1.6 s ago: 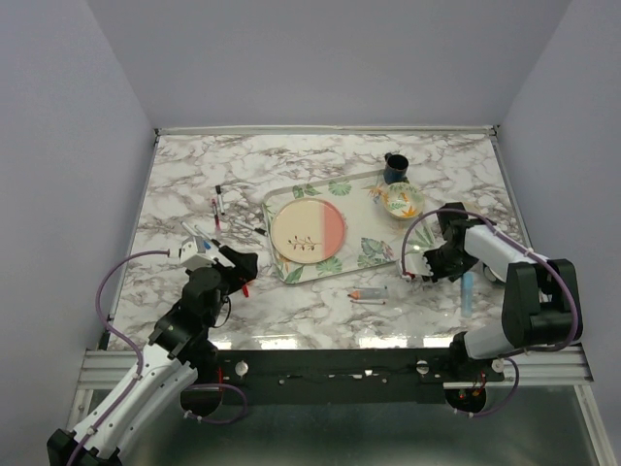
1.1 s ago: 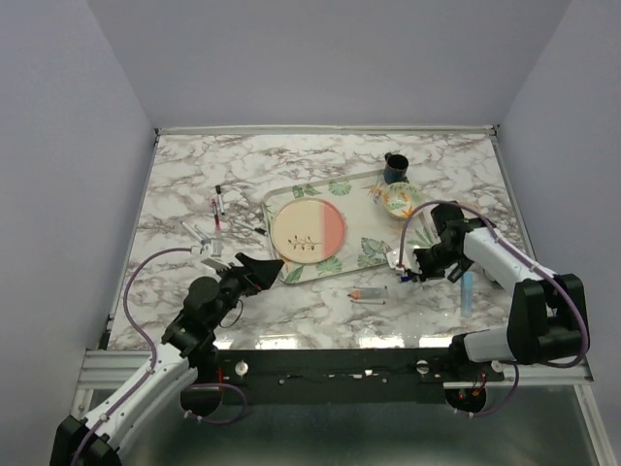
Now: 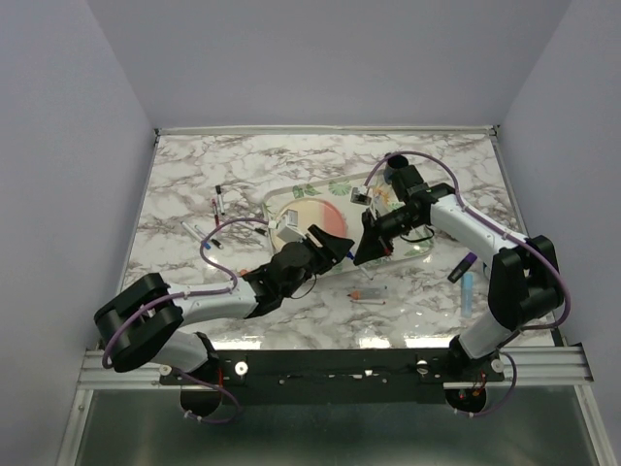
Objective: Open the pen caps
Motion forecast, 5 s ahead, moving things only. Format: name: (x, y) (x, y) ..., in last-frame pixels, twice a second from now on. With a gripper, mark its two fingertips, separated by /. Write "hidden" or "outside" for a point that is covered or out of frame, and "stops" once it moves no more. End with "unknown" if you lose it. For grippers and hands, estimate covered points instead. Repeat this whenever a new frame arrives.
thin white pen with blue tip: (362, 268) (358, 268) (354, 270) (351, 276) (356, 282) (365, 282) (368, 285) stops
small dark blue pen cap: (349, 255) hidden hidden hidden hidden hidden hidden hidden hidden (242, 288) (242, 288)
robot's left gripper: (339, 248)/(351, 240) (354, 245)/(354, 245) (347, 246)/(347, 246) (298, 232)/(298, 232) (247, 253)/(247, 253) (236, 279)/(236, 279) (232, 282)/(236, 277) (231, 282)/(237, 275) (227, 276)/(236, 266) (227, 263)/(251, 250) (236, 256)/(262, 249)
robot's right gripper: (354, 261)/(354, 261) (354, 260)/(354, 260) (347, 272)/(347, 265) (340, 277)/(340, 277) (343, 283)/(343, 283) (354, 280)/(354, 280) (362, 281)/(363, 280) (365, 282)/(365, 280) (368, 286)/(368, 282) (409, 269)/(409, 253) (444, 285)/(438, 267)

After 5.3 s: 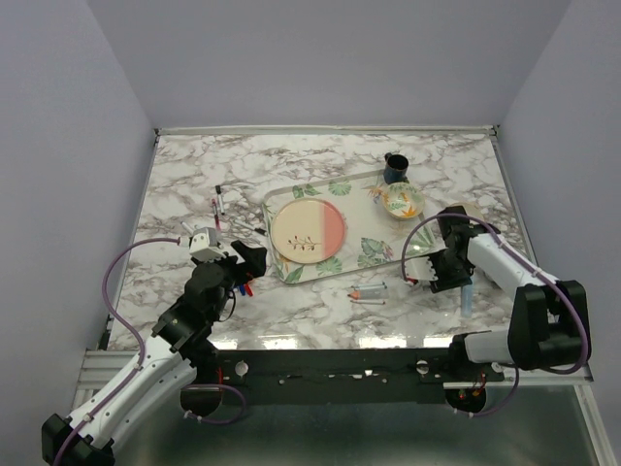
black highlighter with purple tip: hidden hidden (460, 272) (441, 268) (411, 258) (376, 234) (373, 233) (369, 231) (357, 243) (359, 262) (366, 275)
purple highlighter cap: hidden hidden (475, 264) hidden hidden (377, 252) hidden hidden hidden hidden hidden
robot's left gripper: (237, 255)/(263, 248) (238, 255)/(264, 248) (239, 255)/(265, 249) (247, 254)/(272, 249) (288, 253)/(306, 258) (338, 249)/(356, 256) (360, 241)/(374, 242) (368, 246)/(370, 246) (348, 261)/(351, 262) (351, 283)/(353, 284) (357, 295)/(358, 296)
robot's right gripper: (455, 285)/(448, 268) (457, 281)/(451, 266) (454, 279)/(450, 272) (427, 272)/(423, 264) (399, 261)/(399, 252) (372, 222)/(375, 222) (368, 219)/(372, 221) (369, 218)/(372, 221) (371, 228)/(377, 217) (378, 280)/(373, 247) (369, 304)/(356, 278)

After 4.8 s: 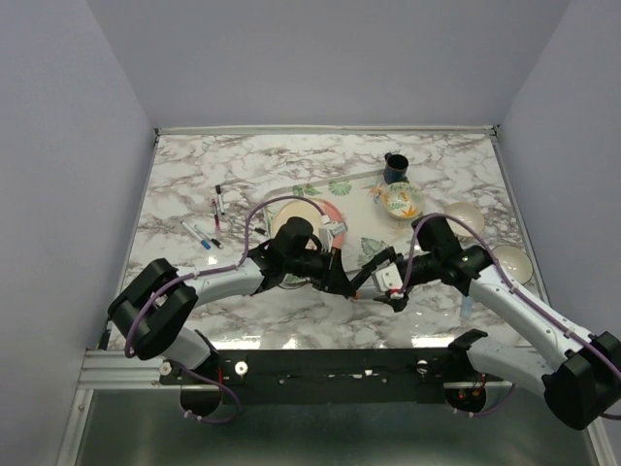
black highlighter with purple tip: (363, 275) (370, 276) (376, 278) (382, 280) (384, 280) (384, 282) (382, 283) stops
thin white pen with red tip: (369, 302) (369, 302) (369, 302) (369, 302) (369, 302) (369, 302) (369, 302) (369, 302) (369, 302) (368, 307) (366, 318)
robot's left gripper: (354, 293)/(356, 293) (357, 301)/(358, 301) (347, 297)/(348, 297) (333, 301)/(335, 302) (315, 287)/(317, 288) (260, 276)/(262, 275) (233, 276)/(235, 275) (230, 270)/(235, 267) (227, 270)/(237, 262) (227, 263)/(243, 252) (230, 256)/(251, 244)
robot's right gripper: (373, 298)/(362, 268) (360, 297)/(355, 288) (352, 290)/(348, 282) (382, 268)/(380, 259) (386, 272)/(384, 263) (380, 285)/(378, 276) (380, 288)/(378, 280) (380, 294)/(379, 286) (377, 289)/(377, 281) (374, 290)/(374, 278) (374, 281)/(375, 268)

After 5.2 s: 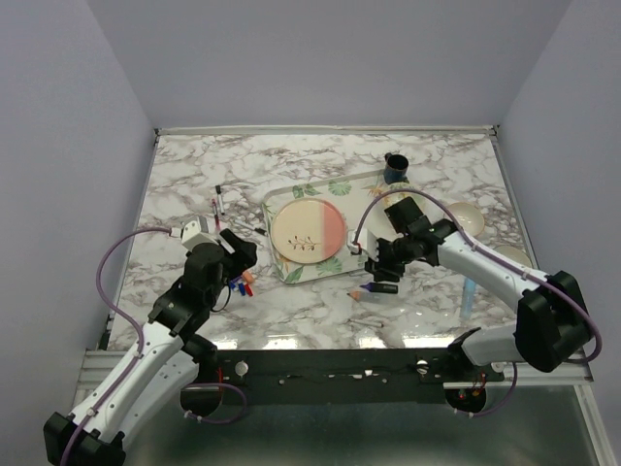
robot's left gripper: (232, 255)/(253, 244) (244, 250)/(256, 245) (244, 250)/(258, 245) (242, 251)/(259, 245) (248, 251)/(269, 246) (260, 251)/(283, 248) (260, 251)/(284, 248) (250, 248)/(276, 245) stops
robot's right gripper: (374, 280)/(374, 268) (359, 337)/(358, 336) (363, 338)/(363, 338) (368, 326)/(368, 325) (402, 300)/(400, 295) (475, 292)/(474, 272) (476, 284)/(473, 263) (462, 268)/(466, 249) (465, 283)/(471, 265) (463, 301)/(475, 287) (459, 309)/(481, 297)

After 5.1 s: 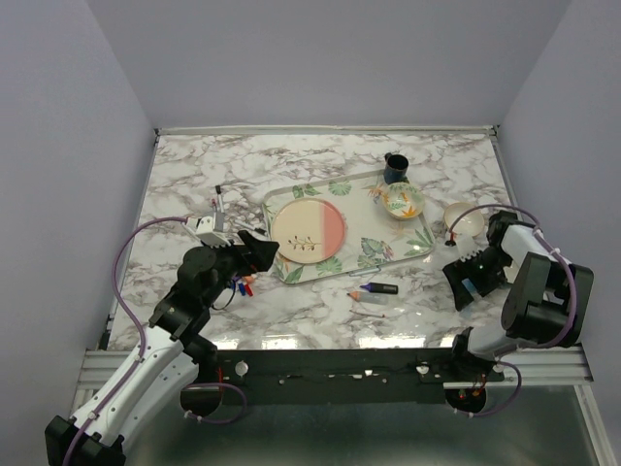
light blue highlighter: (475, 294) (464, 296) (441, 288) (408, 270) (383, 268) (374, 266) (370, 264) (375, 265) (384, 268) (393, 270) (407, 279)
light blue highlighter cap: (465, 282) (450, 284) (424, 278) (394, 263) (367, 260) (359, 258) (354, 256) (327, 256) (287, 258) (248, 259) (215, 263)
robot's left gripper: (251, 245)/(276, 242) (251, 245)/(276, 242) (256, 246)/(280, 244) (310, 255)/(323, 254) (343, 253)/(357, 247) (359, 253)/(365, 251) (356, 251)/(359, 250) (351, 238)/(353, 237) (296, 220)/(298, 219) (243, 246)/(245, 244) (229, 272)/(231, 269)
robot's right gripper: (458, 308)/(480, 295) (461, 301)/(469, 294) (434, 293)/(436, 289) (394, 270)/(395, 265) (367, 269)/(368, 264) (365, 270)/(366, 265) (361, 283)/(364, 255) (358, 273)/(358, 267) (358, 274)/(358, 267) (386, 283)/(388, 277) (410, 289)/(412, 283)

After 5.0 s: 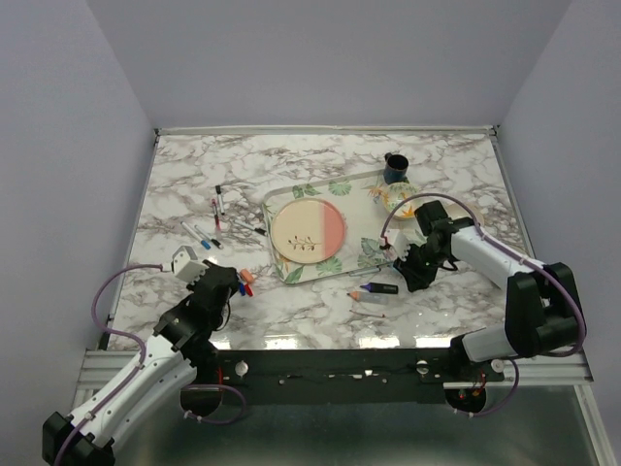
light blue highlighter cap: (215, 263) hidden hidden hidden hidden (217, 281) (217, 281) (217, 281) (217, 281) (217, 281) hidden
white marker with blue cap: (196, 236) (196, 236) (196, 236) (196, 236) (196, 236) (196, 236) (196, 236) (193, 238) (194, 239) (238, 226) (336, 268)
robot's left gripper: (229, 272)/(231, 269) (221, 274)/(223, 271) (212, 276)/(215, 273) (207, 282)/(218, 267) (195, 243)/(212, 222) (191, 237)/(197, 229) (194, 235)/(197, 231) (193, 241)/(196, 237) (191, 243)/(191, 243) (246, 222)/(246, 221) (340, 280)/(340, 280)
robot's right gripper: (410, 289)/(412, 283) (411, 296)/(415, 286) (411, 295)/(417, 280) (411, 288)/(417, 271) (394, 247)/(401, 225) (383, 262)/(386, 240) (384, 262)/(386, 240) (385, 263)/(387, 240) (385, 263)/(388, 239) (386, 268)/(387, 244) (385, 290)/(380, 261)

